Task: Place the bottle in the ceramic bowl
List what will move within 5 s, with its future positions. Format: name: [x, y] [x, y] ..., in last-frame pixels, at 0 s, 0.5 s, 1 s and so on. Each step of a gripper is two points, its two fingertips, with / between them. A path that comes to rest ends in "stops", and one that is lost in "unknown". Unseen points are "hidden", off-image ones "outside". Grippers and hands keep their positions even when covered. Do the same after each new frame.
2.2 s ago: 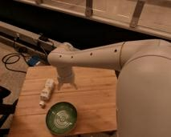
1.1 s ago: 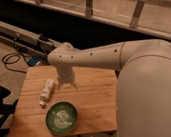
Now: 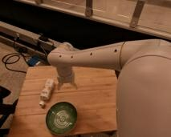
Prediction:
robot's right gripper: [60, 90]/[77, 88] [51, 83]/[67, 79] [43, 81]/[59, 77] [46, 83]/[62, 80] [49, 87]/[64, 85] [48, 88]/[64, 85] [43, 88]/[58, 86] [42, 91]/[58, 89] [40, 93]/[55, 90] [39, 96]/[54, 93] [40, 98]/[54, 95]

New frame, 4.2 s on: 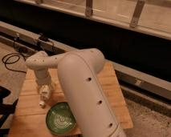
white plastic bottle: [46, 92] [46, 92] [47, 92] [50, 91] [60, 84] [71, 90] [72, 97] [72, 99] [71, 107] [70, 114] [66, 119]
robot's right gripper: [40, 93]/[55, 91] [39, 97]/[54, 94] [42, 98]/[52, 96] [49, 95]/[51, 95] [61, 86]/[62, 86] [74, 93]/[75, 92] [75, 101]/[76, 101] [75, 101]/[76, 101] [73, 108]/[74, 108] [72, 117]/[74, 117] [68, 120]/[69, 120]

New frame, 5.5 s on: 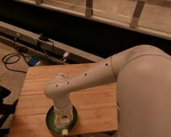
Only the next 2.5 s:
white plastic bottle: [64, 119] [65, 119] [65, 119] [65, 120] [66, 120] [67, 121]
robot's right gripper: [66, 121]/[68, 120] [66, 121]/[68, 120] [66, 121]/[68, 120] [64, 122]/[70, 120] [58, 123]/[76, 117] [56, 124]/[78, 117]

